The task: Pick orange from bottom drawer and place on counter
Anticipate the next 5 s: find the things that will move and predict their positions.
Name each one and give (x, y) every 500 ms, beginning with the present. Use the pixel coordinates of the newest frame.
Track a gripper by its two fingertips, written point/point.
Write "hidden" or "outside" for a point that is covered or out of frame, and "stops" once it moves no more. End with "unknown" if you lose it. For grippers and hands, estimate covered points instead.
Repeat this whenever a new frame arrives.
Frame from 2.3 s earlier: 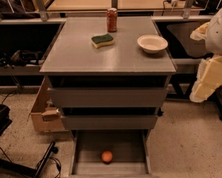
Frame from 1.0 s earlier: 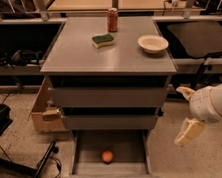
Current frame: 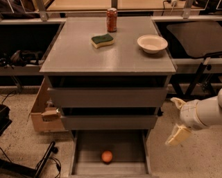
orange: (107, 156) (107, 156) (107, 156) (107, 156) (107, 156) (107, 156) (107, 156) (107, 156) (107, 156) (104, 159) (101, 158)
robot gripper: (171, 99)/(168, 144) (162, 108)/(156, 148) (152, 116)/(145, 152) (144, 122)/(136, 156) (140, 125)/(133, 158) (134, 129)/(127, 160) (124, 135)/(119, 163) (120, 141)/(115, 168) (113, 149)/(110, 169) (108, 150)/(105, 167) (105, 145)/(103, 169)

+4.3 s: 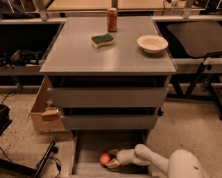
orange: (105, 159) (102, 158) (102, 159) (102, 159) (102, 158) (102, 159) (102, 159) (104, 157) (107, 153) (111, 151) (116, 147)
robot gripper: (109, 152)/(106, 166) (106, 147)/(104, 168) (106, 144)/(104, 170) (107, 143)/(104, 172) (105, 144)/(103, 172) (103, 146)/(101, 171) (101, 150)/(100, 168) (101, 150)/(100, 164) (104, 146)/(102, 160) (107, 143)/(105, 158) (112, 138)/(110, 155)

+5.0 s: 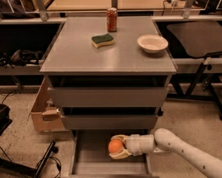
orange: (116, 147) (114, 138) (113, 129) (108, 112) (99, 78) (91, 46) (90, 35) (92, 37) (92, 48) stops
robot gripper: (112, 138)/(110, 155) (110, 129)/(107, 147) (109, 119)/(105, 139) (105, 102)/(100, 122) (96, 67)/(89, 89) (90, 35)/(80, 57) (91, 26)/(81, 44) (93, 29)/(83, 45) (93, 40)/(83, 55) stops

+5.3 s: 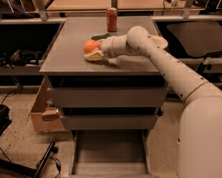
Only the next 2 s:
robot gripper: (94, 41)/(85, 57) (100, 35)/(84, 63) (100, 31)/(83, 60) (110, 16)/(91, 44) (120, 1)/(99, 29)

